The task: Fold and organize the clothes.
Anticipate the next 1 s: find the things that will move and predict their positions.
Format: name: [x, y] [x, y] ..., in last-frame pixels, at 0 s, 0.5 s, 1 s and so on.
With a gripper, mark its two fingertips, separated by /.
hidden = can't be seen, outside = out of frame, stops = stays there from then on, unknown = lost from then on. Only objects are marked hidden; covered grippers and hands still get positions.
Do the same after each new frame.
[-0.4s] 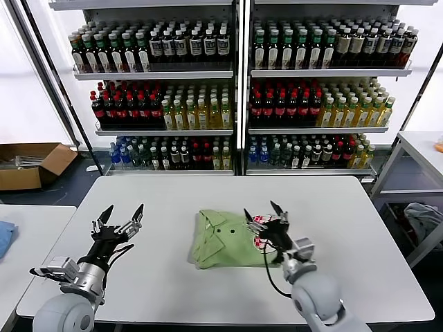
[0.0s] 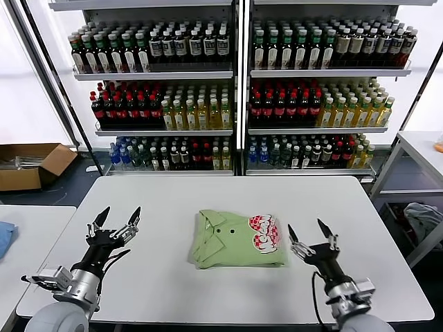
robot's left gripper: [111, 206]/[140, 205] [110, 213]/[139, 214] [109, 215]/[139, 216]
robot's right gripper: [311, 219]/[283, 224] [339, 237]/[308, 242] [341, 241]/[311, 246]

